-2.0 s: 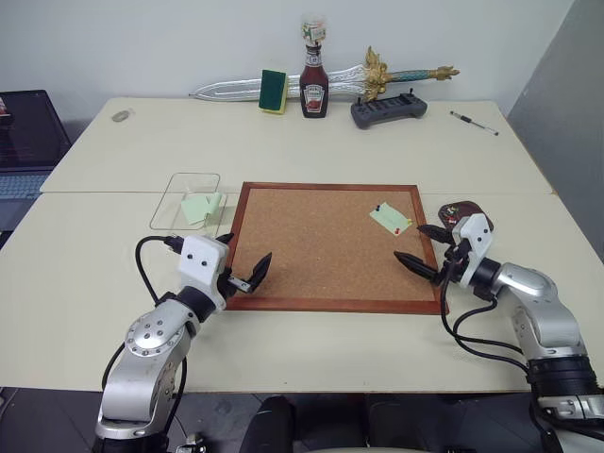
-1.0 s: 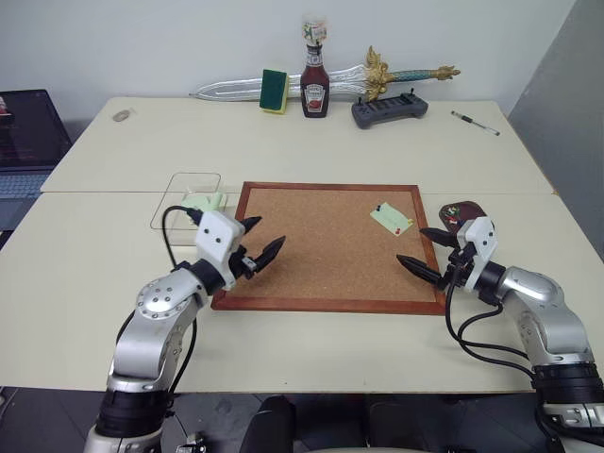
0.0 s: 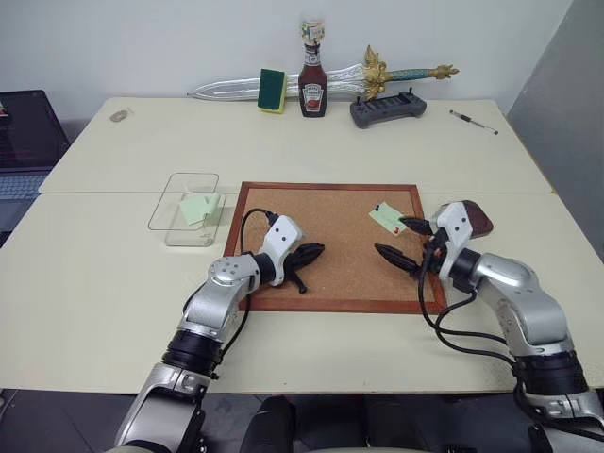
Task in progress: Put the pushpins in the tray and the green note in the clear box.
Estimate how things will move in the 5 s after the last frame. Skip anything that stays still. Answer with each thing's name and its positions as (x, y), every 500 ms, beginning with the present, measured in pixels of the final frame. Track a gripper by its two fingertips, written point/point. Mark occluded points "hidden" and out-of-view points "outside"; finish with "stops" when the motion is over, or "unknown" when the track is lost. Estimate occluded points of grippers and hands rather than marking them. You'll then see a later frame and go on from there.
black pushpin: (377, 208) (377, 208) (377, 208) (377, 204) (376, 195) (403, 184) hidden hidden (459, 215) hidden hidden
right gripper: (374, 244)/(398, 219) (362, 219)/(386, 199) (371, 211)/(384, 201) (376, 205)/(379, 202) (374, 195)/(376, 193) (402, 185)/(404, 181) (455, 212)/(458, 209) (459, 218)/(466, 211) (451, 221)/(466, 208) (422, 225)/(439, 212) (401, 224)/(416, 214)

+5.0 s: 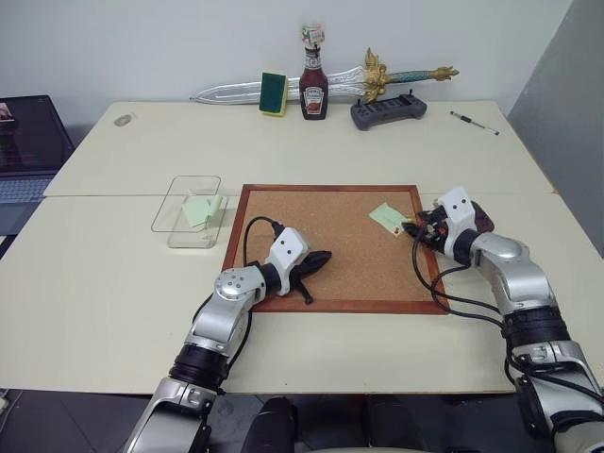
yellow pushpin: (409, 222) (409, 222) (407, 219) (409, 203) hidden (456, 211) (456, 211) hidden (456, 211) (456, 211) hidden
right gripper: (401, 224)/(416, 214) (406, 220)/(409, 217) (406, 218)/(408, 215) (408, 203)/(410, 200) (460, 205)/(465, 201) (467, 217)/(478, 208) (442, 224)/(458, 211) (397, 236)/(414, 221) (384, 236)/(398, 223) (388, 231)/(393, 226) (387, 216)/(389, 214)

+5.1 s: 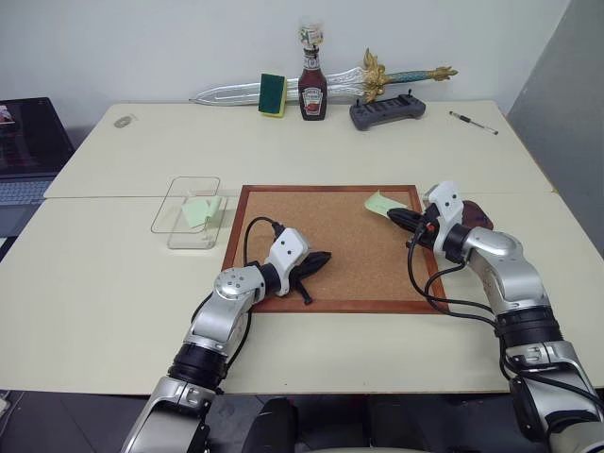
green paper note: (385, 206) (378, 199) (371, 195) (366, 194) (364, 193) (360, 190) (356, 186) (355, 189) (354, 196) (354, 200) (353, 202)
left gripper: (330, 253)/(331, 256) (327, 232)/(334, 240) (342, 202)/(363, 205) (359, 185)/(365, 187) (360, 178)/(366, 179) (361, 181)/(366, 182) (362, 183)/(365, 185) (361, 186)/(364, 187) (360, 190)/(362, 192) (360, 194)/(362, 196) (359, 196)/(362, 198)
right gripper: (387, 213)/(389, 210) (380, 208)/(382, 205) (373, 206)/(375, 203) (367, 205)/(368, 202) (364, 203)/(366, 200) (364, 197)/(366, 194) (364, 190)/(366, 187) (374, 183)/(376, 179) (414, 185)/(416, 181) (453, 204)/(456, 201) (454, 208)/(457, 205)

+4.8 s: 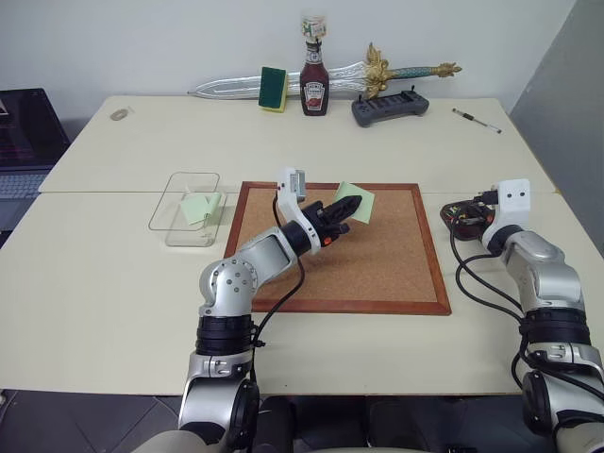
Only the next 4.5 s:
green paper note: (353, 202) (352, 203) (348, 203) (348, 203) (348, 203) (295, 185) (220, 184) (188, 204) (187, 213) (187, 213)
left gripper: (360, 195)/(362, 197) (358, 196)/(361, 198) (354, 195)/(357, 197) (353, 195)/(356, 197) (353, 195)/(356, 197) (300, 179)/(303, 181) (224, 179)/(227, 181) (165, 184)/(183, 185) (151, 178)/(196, 176) (227, 182)/(261, 195)
right gripper: (456, 210)/(459, 207) (452, 206)/(456, 204) (450, 213)/(463, 204) (452, 219)/(476, 203) (448, 217)/(474, 201) (384, 214)/(404, 186) (330, 231)/(344, 193) (307, 248)/(316, 207) (311, 246)/(321, 205) (363, 215)/(393, 193)

